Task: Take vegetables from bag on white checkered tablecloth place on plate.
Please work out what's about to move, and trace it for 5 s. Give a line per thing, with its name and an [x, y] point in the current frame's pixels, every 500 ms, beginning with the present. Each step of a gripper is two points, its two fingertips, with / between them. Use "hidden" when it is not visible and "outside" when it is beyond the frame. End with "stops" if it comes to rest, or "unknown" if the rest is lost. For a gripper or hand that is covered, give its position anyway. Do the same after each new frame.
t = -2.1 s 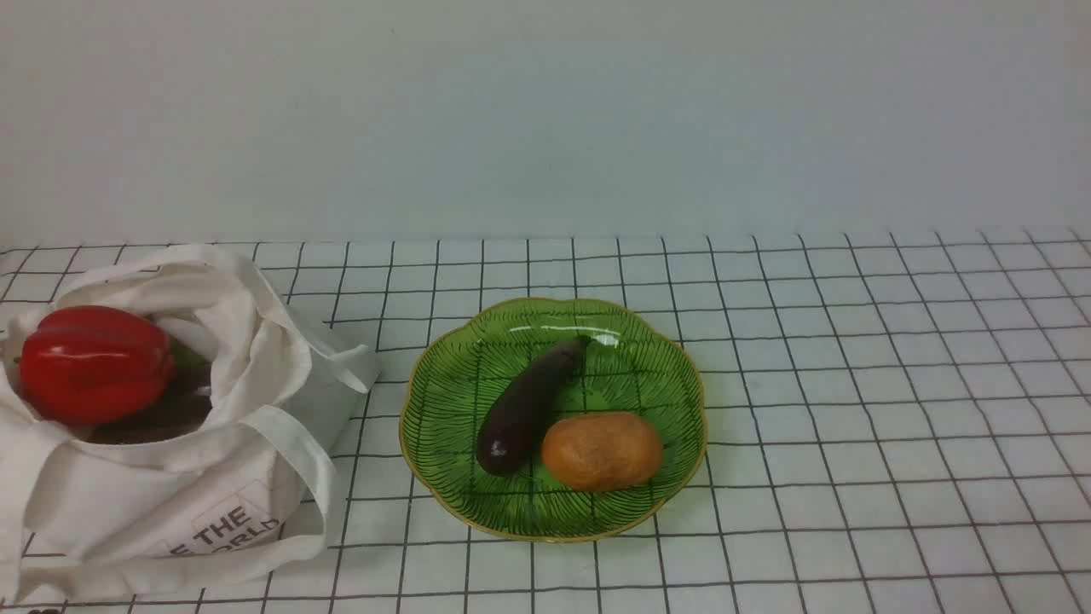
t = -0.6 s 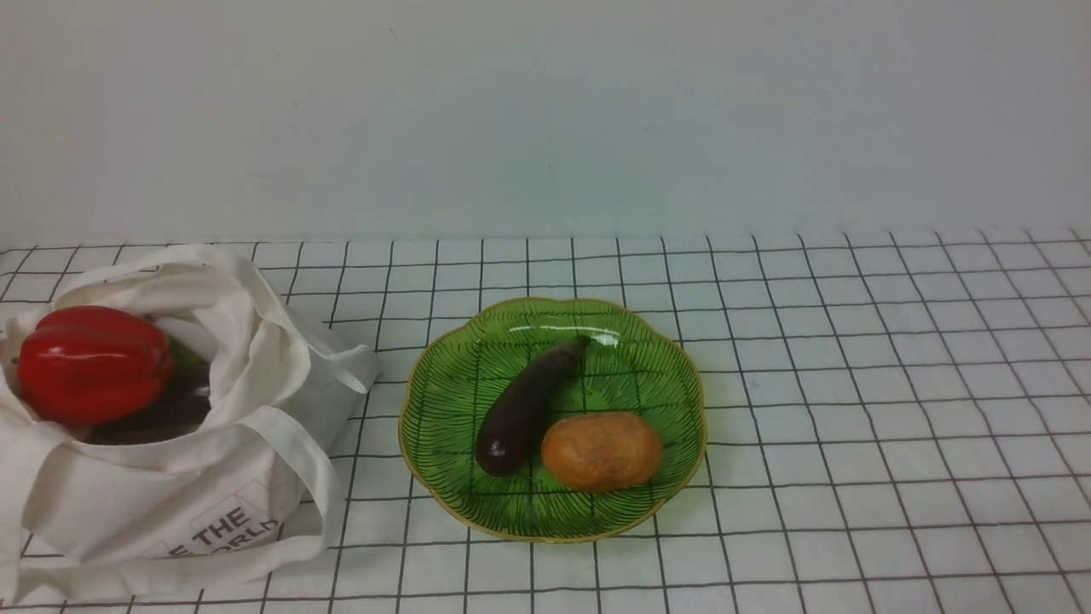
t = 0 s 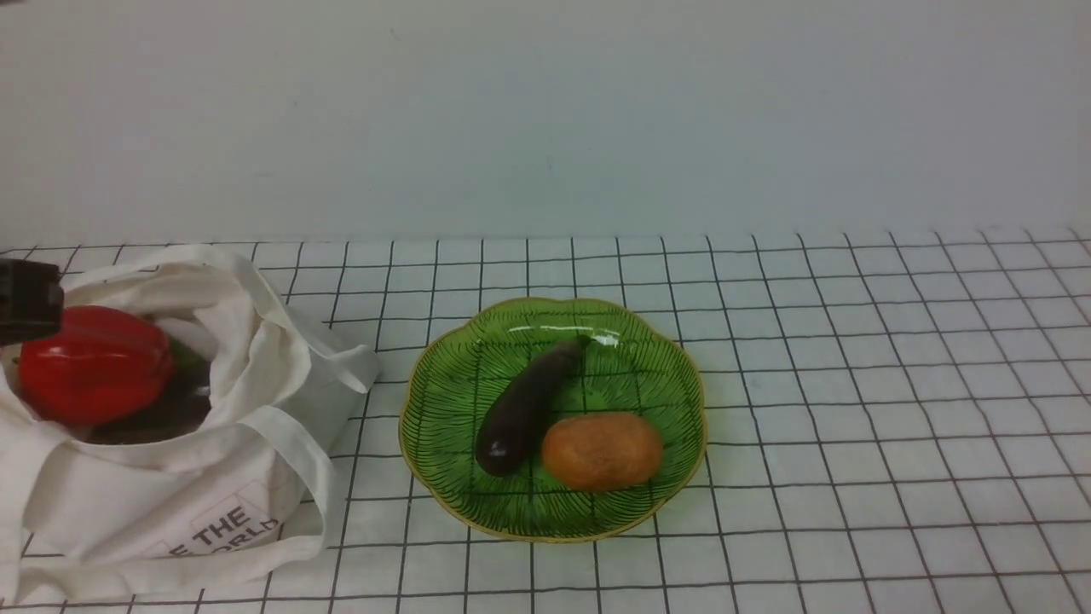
red bell pepper: [95, 365] [95, 365] [95, 365] [95, 365] [95, 365] [95, 365] [95, 365] [95, 365] [94, 366] [92, 369] [222, 350]
robot's left gripper: [47, 315]/[47, 315] [26, 277]/[30, 277] [35, 306]/[102, 317] [23, 325]/[130, 342] [35, 232]/[68, 239] [128, 276]/[128, 276] [141, 246]/[153, 286] [123, 264]/[138, 349] [105, 293]/[109, 374] [98, 305]/[98, 382] [116, 319]/[120, 380]

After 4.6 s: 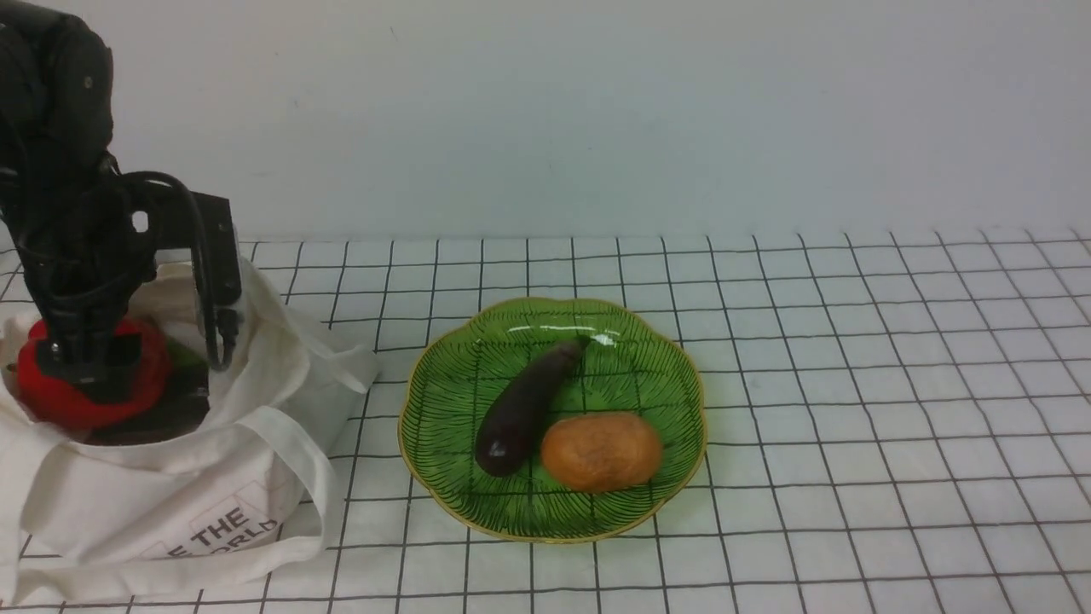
red bell pepper: [92, 370] [255, 345] [417, 319] [531, 310] [487, 354] [477, 366] stops
robot's left gripper: [106, 319]/[105, 391] [125, 287]/[136, 351] [416, 240]/[438, 317] [530, 274]/[571, 322] [475, 301]/[525, 341] [423, 291]/[477, 320] [326, 135]/[326, 135] [83, 268]/[83, 268] outside outside [36, 612]/[36, 612]

